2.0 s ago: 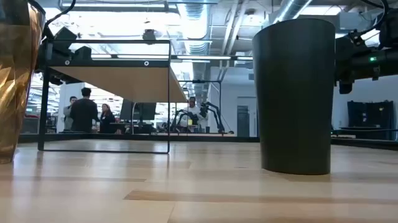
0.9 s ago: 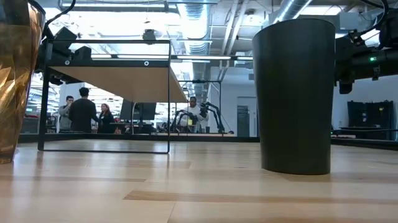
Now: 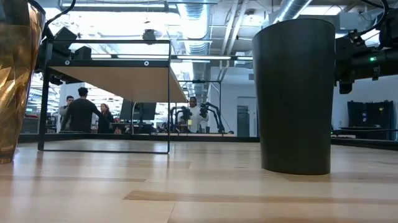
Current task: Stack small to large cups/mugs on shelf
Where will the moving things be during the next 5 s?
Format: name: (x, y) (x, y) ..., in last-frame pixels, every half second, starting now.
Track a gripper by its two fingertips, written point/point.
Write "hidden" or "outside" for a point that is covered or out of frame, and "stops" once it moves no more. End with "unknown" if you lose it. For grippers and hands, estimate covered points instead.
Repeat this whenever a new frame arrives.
robot's right gripper: (303, 76)/(303, 76) (303, 76)/(303, 76) (303, 76)/(303, 76) (303, 75)/(303, 76) (304, 59)/(304, 61) (305, 41)/(306, 42) (296, 27)/(296, 28) (279, 20)/(280, 21) (280, 21)/(282, 24) (285, 31)/(288, 35) (301, 77)/(305, 79)

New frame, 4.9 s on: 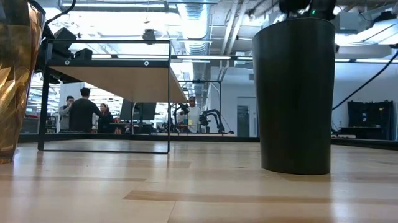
blue faceted translucent cup: hidden hidden hidden hidden hidden hidden hidden hidden hidden (245, 46) (229, 17)
robot's right gripper: (299, 70)/(303, 72) (294, 96)/(297, 96) (293, 100)/(296, 101) (291, 100)/(297, 101) (277, 99)/(283, 100) (293, 106)/(300, 107) (292, 112)/(297, 113) (294, 124)/(294, 124) (274, 96)/(274, 96) (250, 44)/(251, 44) (233, 21)/(233, 21)

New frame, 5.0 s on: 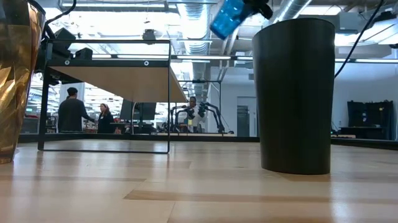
blue faceted translucent cup: (229, 17) (200, 14) (183, 30) (185, 54) (186, 59) (187, 62) (187, 63) (185, 64) (182, 64) (180, 64) (172, 61)
robot's right gripper: (233, 21)/(233, 21) (204, 18)/(204, 18) (188, 35)/(188, 36) (189, 60)/(189, 60) (191, 67)/(191, 67) (187, 65)/(188, 66) (183, 62)/(185, 64) (178, 58)/(181, 61) (175, 56)/(179, 60) (167, 49)/(171, 55) (161, 59)/(165, 64)

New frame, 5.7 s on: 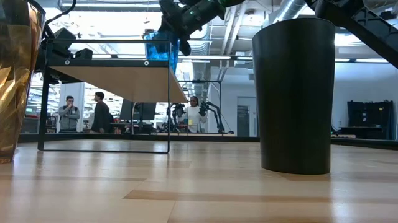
blue faceted translucent cup: (162, 56) (161, 56) (160, 56) (160, 56) (160, 56) (160, 56) (159, 57) (157, 59) (155, 61) (152, 63) (152, 65)
robot's right gripper: (150, 45)/(153, 52) (144, 36)/(148, 43) outside/(157, 2) (188, 10)/(187, 21) (181, 32)/(180, 41) (170, 28)/(169, 36) (165, 33)/(165, 39) (162, 38)/(164, 42) (159, 58)/(161, 60) (166, 66)/(168, 68) (147, 49)/(149, 51)

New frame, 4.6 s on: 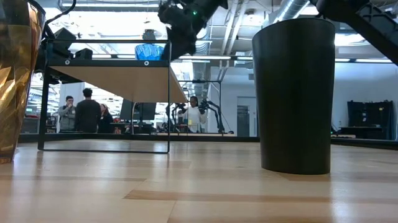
robot's right gripper: (162, 62)/(164, 64) (147, 48)/(149, 51) (151, 52)/(154, 53) (159, 57)/(163, 57) (180, 62)/(184, 61) (211, 17)/(215, 19) outside outside outside/(303, 7) (312, 46)/(309, 53) (305, 34)/(304, 43)

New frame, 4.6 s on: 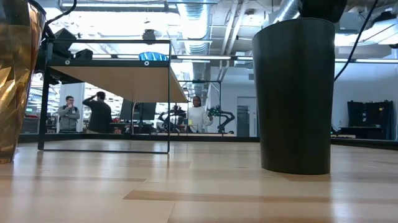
tall black cup: (294, 95) (294, 95) (294, 95) (299, 94) (306, 91) (311, 90) (303, 90) (283, 80) (252, 50) (213, 19) (192, 7)
robot's right gripper: (310, 44)/(308, 52) (305, 34)/(305, 44) (314, 32)/(313, 43) (313, 52)/(312, 62) (312, 50)/(311, 61) (311, 66)/(310, 75) (306, 70)/(305, 76) (290, 77)/(290, 77) (251, 39)/(251, 39) (221, 16)/(221, 16) outside

